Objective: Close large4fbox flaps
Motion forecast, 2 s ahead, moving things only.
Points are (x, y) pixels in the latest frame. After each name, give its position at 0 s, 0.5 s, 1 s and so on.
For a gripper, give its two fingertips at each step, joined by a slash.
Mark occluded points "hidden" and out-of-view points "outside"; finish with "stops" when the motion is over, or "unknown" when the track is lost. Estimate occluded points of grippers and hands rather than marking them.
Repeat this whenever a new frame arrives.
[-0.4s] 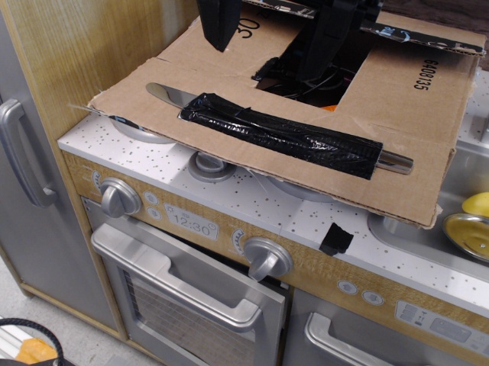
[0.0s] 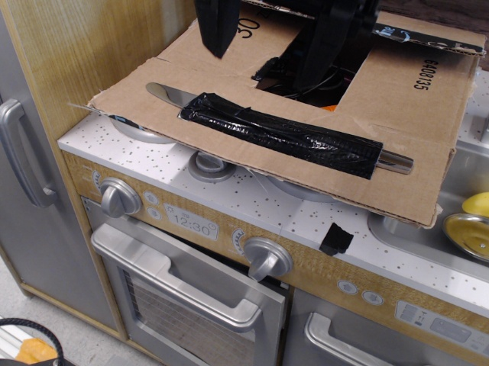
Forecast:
cardboard box flap with taped knife: (275, 139) (275, 139) (275, 138) (278, 126) (289, 91)
black gripper: (219, 59)/(301, 88) (178, 176)/(257, 197) (185, 199)/(252, 218) (192, 178)/(253, 201) (200, 125)/(263, 150)

